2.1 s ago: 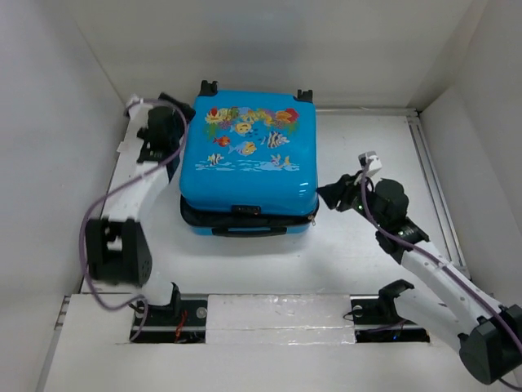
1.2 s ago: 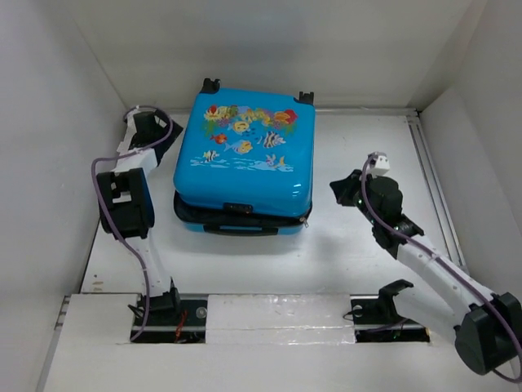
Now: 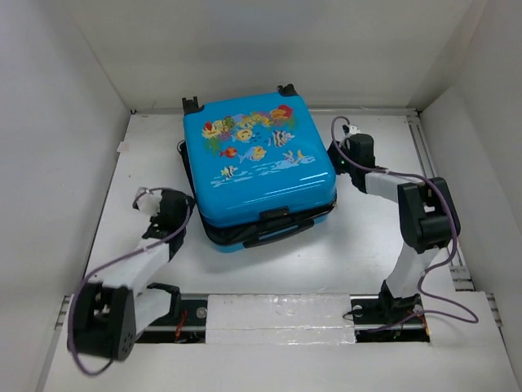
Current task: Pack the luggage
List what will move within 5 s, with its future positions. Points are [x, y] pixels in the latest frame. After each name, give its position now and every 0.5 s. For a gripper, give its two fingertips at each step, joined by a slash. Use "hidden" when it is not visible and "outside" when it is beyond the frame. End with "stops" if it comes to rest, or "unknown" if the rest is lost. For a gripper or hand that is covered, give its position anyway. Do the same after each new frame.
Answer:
robot's left gripper: [181, 211]/[189, 196] [152, 123]/[163, 96] [175, 115]/[190, 96] [193, 111]/[201, 94] [193, 107]/[195, 96] [184, 106]/[188, 93] [175, 109]/[181, 95] [169, 129]/[177, 116] [175, 125]/[183, 112] [149, 97]/[169, 75] [327, 227]/[330, 229]
robot's right gripper: [316, 162]/[318, 163] [320, 154]/[333, 157] [326, 162]/[343, 165] [328, 171]/[346, 175] [328, 171]/[345, 174] [322, 161]/[338, 165] [320, 165]/[336, 170] [321, 165]/[336, 169] [323, 174]/[336, 177] [342, 164]/[345, 165] [352, 188]/[352, 188]

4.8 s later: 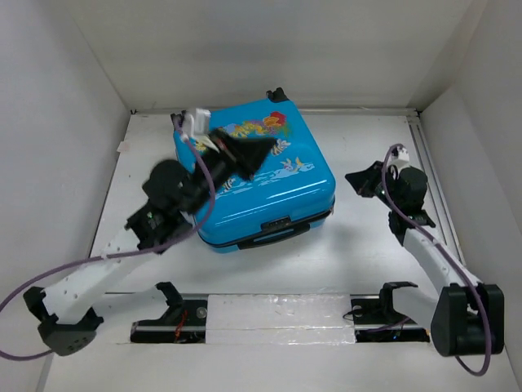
blue suitcase with fish print: [254, 172] [254, 172] [254, 172] [254, 172] [252, 172] [250, 172] [244, 168] [239, 167] [239, 167] [239, 167] [246, 166]
robot's left gripper: [276, 136]/[279, 137] [294, 266]/[300, 270] [274, 264]/[286, 267] [275, 257]/[287, 259] [282, 244]/[293, 244] [287, 231]/[299, 231] [291, 226]/[302, 226] [279, 238]/[294, 239] [169, 172]/[178, 160] [137, 190]/[140, 178] [177, 214]/[180, 205]
robot's right gripper: [347, 174]/[347, 174] [340, 212]/[347, 212] [330, 213]/[337, 209] [327, 211]/[332, 207] [328, 211]/[330, 209] [326, 218]/[326, 218] [305, 228]/[305, 228] [290, 229]/[290, 229] [288, 230]/[288, 230] [289, 231]/[289, 231] [280, 233]/[280, 233]

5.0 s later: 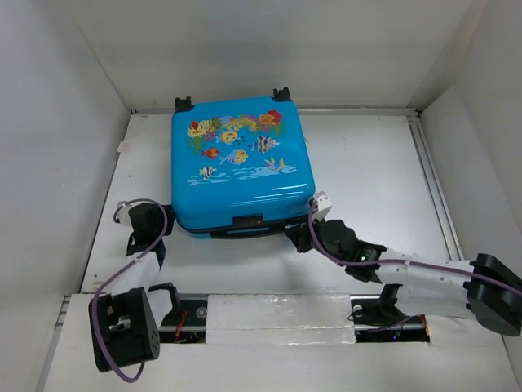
blue suitcase with fish print: [242, 166] [278, 166] [289, 164] [289, 165] [290, 165] [290, 166] [273, 169] [251, 171] [249, 176] [254, 170] [255, 170]
robot's left gripper: [173, 215]/[175, 206] [225, 224]/[231, 217] [219, 234]/[240, 220] [186, 147]/[193, 122] [206, 137]/[208, 113] [217, 122]/[214, 109] [197, 137]/[193, 125] [159, 180]/[157, 169] [150, 177]/[151, 163] [160, 180]/[162, 166] [161, 178]/[162, 164]
robot's right gripper: [284, 232]/[284, 232] [248, 249]/[248, 249] [256, 247]/[256, 247] [258, 250]/[258, 250] [259, 251]/[259, 251] [260, 253]/[260, 253] [271, 255]/[271, 255] [293, 240]/[293, 240] [281, 259]/[281, 259] [271, 263]/[271, 263] [290, 258]/[298, 250]

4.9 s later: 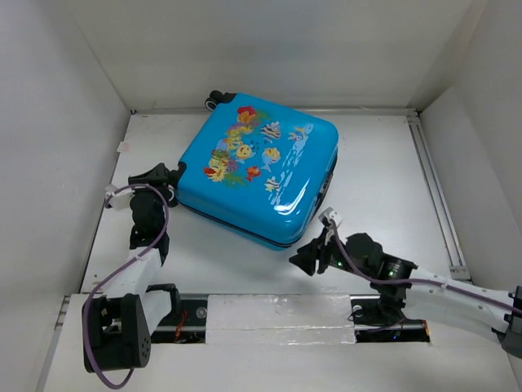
blue suitcase with fish print: [254, 170] [255, 169] [255, 168] [252, 169] [261, 159] [268, 152] [268, 154] [268, 155] [268, 155] [278, 159] [297, 162]
robot's left gripper: [161, 179]/[162, 165] [159, 173]/[161, 158] [160, 173]/[162, 158] [157, 172]/[157, 157] [179, 167]/[180, 165] [197, 174]/[198, 172] [175, 179]/[187, 157] [169, 164]/[171, 138] [184, 150]/[182, 135] [184, 167]/[187, 155] [227, 194]/[236, 186]
robot's right gripper: [288, 259]/[296, 251] [288, 242]/[298, 234] [285, 241]/[285, 241] [271, 252]/[271, 252] [286, 232]/[286, 232] [312, 223]/[312, 223] [287, 225]/[287, 225] [286, 229]/[286, 229] [284, 231]/[284, 231] [290, 226]/[290, 226] [253, 235]/[253, 235]

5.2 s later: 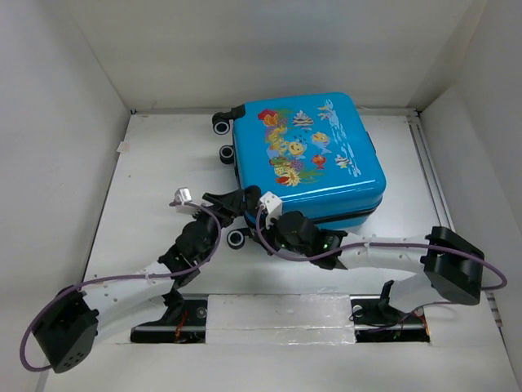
blue suitcase with fish print: [303, 163] [307, 166] [307, 166] [307, 166] [307, 166] [276, 165] [272, 150] [290, 157] [310, 164] [312, 169] [311, 171]
robot's left gripper: [233, 199]/[243, 191] [235, 179]/[262, 171] [192, 129]/[202, 109] [218, 127]/[222, 111] [221, 124]/[221, 114] [182, 167]/[181, 158] [193, 184]/[198, 176] [249, 197]/[257, 194] [262, 211]/[282, 208] [212, 138]/[235, 122] [228, 124]/[240, 107]
robot's right gripper: [252, 237]/[252, 237] [265, 244]/[265, 244] [266, 244]/[266, 244] [264, 245]/[264, 245] [264, 244]/[264, 244] [286, 238]/[286, 238] [285, 217]/[285, 217] [250, 218]/[250, 218] [262, 231]/[262, 231] [277, 249]/[277, 249] [277, 251]/[277, 251]

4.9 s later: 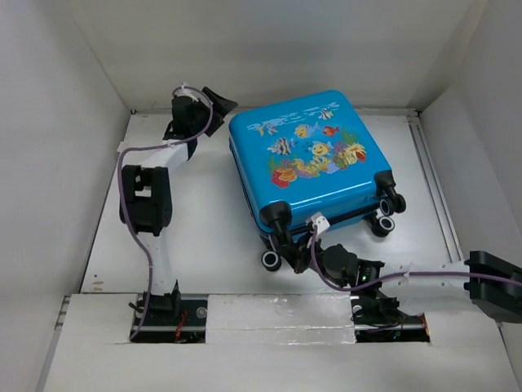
blue suitcase with fish print: [312, 170] [309, 176] [312, 180] [326, 172] [336, 160] stops
robot's left gripper: [223, 121]/[236, 103] [239, 116]/[240, 113] [234, 175]/[234, 173] [247, 202]/[260, 203] [279, 213]/[298, 221] [288, 209]/[303, 213] [283, 209]/[301, 212] [251, 218]/[259, 218] [257, 238]/[271, 240] [269, 236]/[282, 240] [278, 225]/[292, 229]
robot's right gripper: [277, 251]/[277, 251] [275, 251]/[275, 251] [257, 256]/[257, 256] [284, 228]/[284, 228] [290, 222]/[290, 222] [282, 222]/[282, 222] [266, 233]/[276, 230] [269, 251]/[286, 243] [271, 235]/[298, 227] [278, 214]/[295, 210] [280, 214]/[296, 209]

